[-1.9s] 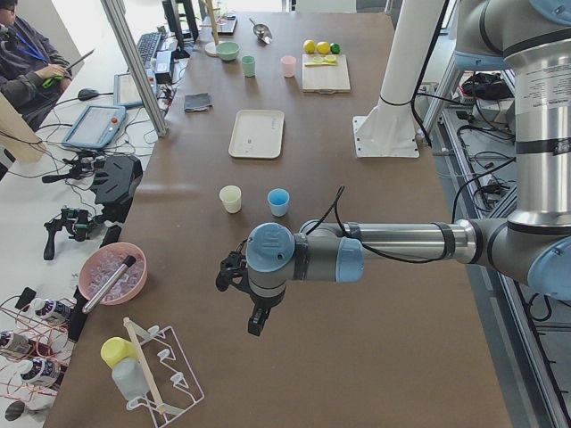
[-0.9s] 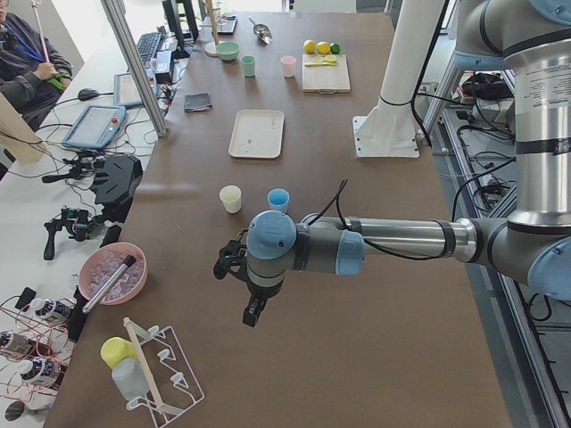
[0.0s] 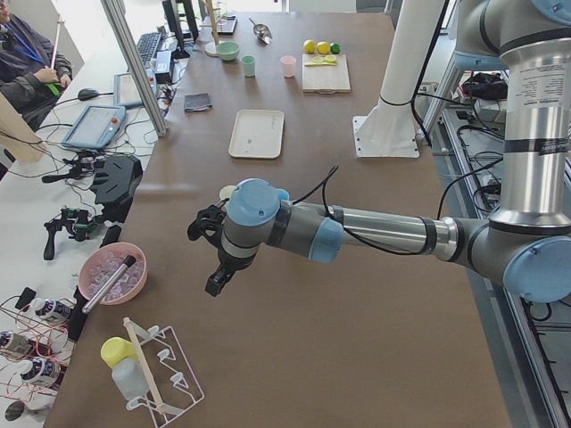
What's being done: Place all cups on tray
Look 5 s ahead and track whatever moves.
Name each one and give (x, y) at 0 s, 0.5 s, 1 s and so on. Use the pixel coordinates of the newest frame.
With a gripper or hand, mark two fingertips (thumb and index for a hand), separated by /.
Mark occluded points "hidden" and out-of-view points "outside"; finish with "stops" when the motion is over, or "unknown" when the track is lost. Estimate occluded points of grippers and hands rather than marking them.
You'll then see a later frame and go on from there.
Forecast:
cream cup: (231, 199) hidden hidden hidden (231, 199) (231, 199) (231, 198) (233, 169) (235, 150) (237, 146) (240, 142)
hand on the left: (54, 71)/(59, 78) (56, 81)/(61, 86) (59, 91)/(63, 94) (56, 95)/(60, 99) (54, 99)/(57, 103) (54, 99)/(57, 103) (53, 99)/(57, 102) (39, 84)/(44, 90) (32, 76)/(37, 83) (34, 77)/(39, 84) (36, 79)/(41, 86)
hand on the right: (65, 78)/(62, 86) (67, 77)/(65, 84) (70, 76)/(67, 83) (69, 78)/(66, 86) (68, 80)/(65, 87) (68, 79)/(65, 87) (65, 80)/(63, 87) (50, 72)/(50, 85) (42, 68)/(42, 85) (43, 70)/(44, 87) (45, 72)/(45, 89)
robot's left gripper: (213, 289)/(236, 262) (208, 271)/(229, 243) (209, 241)/(221, 213) (209, 221)/(217, 198) (215, 217)/(222, 196) (221, 214)/(227, 197) (226, 206)/(227, 202) (222, 180)/(223, 179) (235, 149)/(235, 148) (240, 146)/(240, 145) (237, 147)/(239, 137)
robot's right gripper: (276, 5)/outside (269, 7)/outside (257, 31)/(257, 23) (255, 42)/(255, 34) stops

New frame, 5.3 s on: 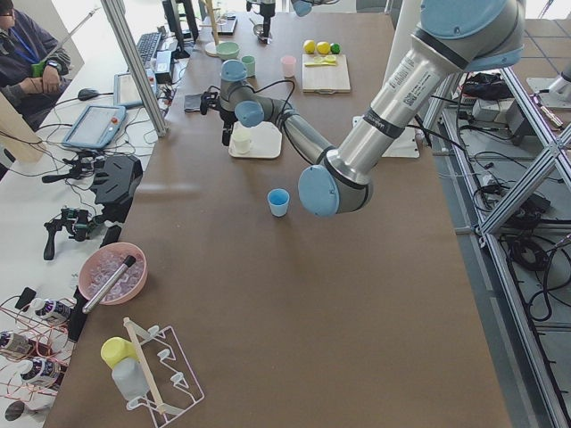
pink cup: (288, 66) (288, 66) (288, 66) (288, 66) (286, 67) (276, 73) (273, 86) (275, 105) (275, 111) stops
reacher stick with green handle: (62, 41) (51, 39) (47, 37) (44, 35) (41, 33) (40, 31) (38, 35) (36, 44) (34, 46) stops
hand on the left: (37, 79)/(42, 86) (38, 77)/(44, 84) (36, 75)/(42, 82) (34, 74)/(41, 80) (32, 72)/(39, 77) (30, 65)/(36, 71) (35, 72)/(41, 77) (46, 90)/(52, 94) (49, 96)/(55, 99) stops
hand on the right: (46, 73)/(46, 90) (38, 46)/(33, 54) (41, 36)/(35, 39) (46, 27)/(39, 26) (49, 20)/(42, 16) (48, 20)/(41, 17) (43, 26)/(37, 25) (36, 37)/(29, 40) (33, 43)/(26, 47) (32, 47)/(24, 50) (31, 48)/(24, 51)
robot's left gripper: (227, 146)/(231, 129) (219, 153)/(226, 135) (219, 154)/(226, 137) (220, 156)/(227, 138) (221, 156)/(228, 139) (228, 171)/(237, 153) (241, 187)/(249, 168) (242, 188)/(250, 169) (242, 189)/(250, 170) (249, 200)/(256, 181) (271, 210)/(276, 191)
robot's right gripper: (265, 47)/(266, 38) (284, 52)/(284, 44) (286, 65)/(286, 57) (286, 66)/(286, 64) (286, 65)/(286, 65) (274, 73)/(275, 73) (275, 89)/(275, 89) (278, 106)/(278, 105) (273, 109)/(274, 106) (257, 92)/(262, 84) (244, 62)/(247, 54)

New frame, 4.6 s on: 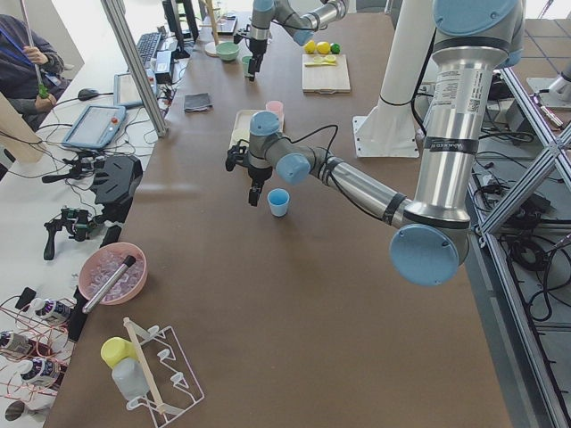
blue cup: (278, 202) (278, 202) (278, 200) (276, 178) (275, 155) (273, 136) (273, 137) (272, 138) (272, 139) (272, 139) hidden
robot's left gripper: (253, 205)/(260, 185) (273, 212)/(278, 192) (273, 223)/(278, 206) (275, 207)/(276, 204) (266, 172)/(266, 171) (271, 144)/(271, 143) (270, 143)/(270, 142) (269, 144)/(270, 138) (246, 146)/(250, 129) (224, 176)/(233, 157) (222, 181)/(232, 162)
robot's right gripper: (253, 85)/(258, 77) (243, 57)/(246, 49) (242, 48)/(244, 40) (244, 40)/(245, 32) (247, 38)/(247, 30) (245, 42)/(246, 33) (245, 43)/(246, 35) (246, 45)/(246, 37) (246, 49)/(246, 41) (247, 59)/(246, 51) (250, 67)/(249, 58)

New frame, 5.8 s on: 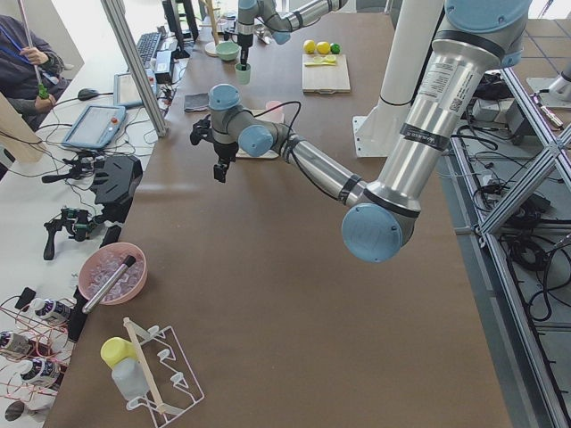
green cup: (243, 74) (246, 92) (248, 109) stops
robot's left gripper: (223, 182)/(232, 163) (224, 186)/(234, 167) (224, 186)/(234, 167) (223, 187)/(232, 168) (209, 214)/(223, 194) (213, 278)/(229, 251) (255, 321)/(265, 290) (269, 316)/(276, 284) (276, 316)/(283, 284) stops
robot's right gripper: (244, 75)/(244, 74) (246, 99)/(246, 99) (251, 110)/(252, 107) (241, 101)/(246, 92) (237, 61)/(239, 52) (250, 22)/(249, 14) (275, 17)/(276, 9) (279, 20)/(280, 12) (279, 18)/(279, 11) (283, 19)/(283, 11) (286, 19)/(286, 11)

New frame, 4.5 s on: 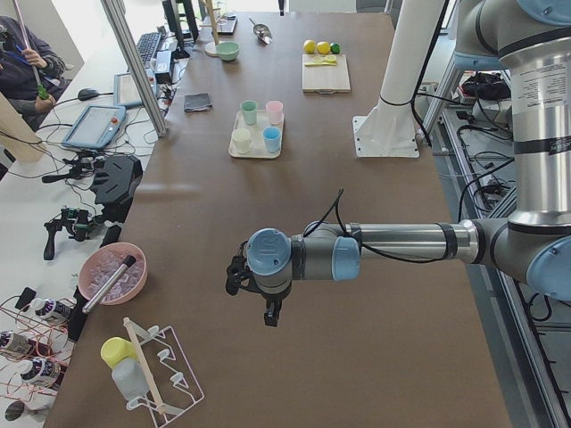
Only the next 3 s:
reacher stick with green handle: (29, 46) (22, 48) (23, 62) (24, 66) stops
hand on the right: (30, 51)/(23, 53) (25, 52)/(15, 55) (19, 56)/(7, 60) (19, 56)/(6, 62) stops

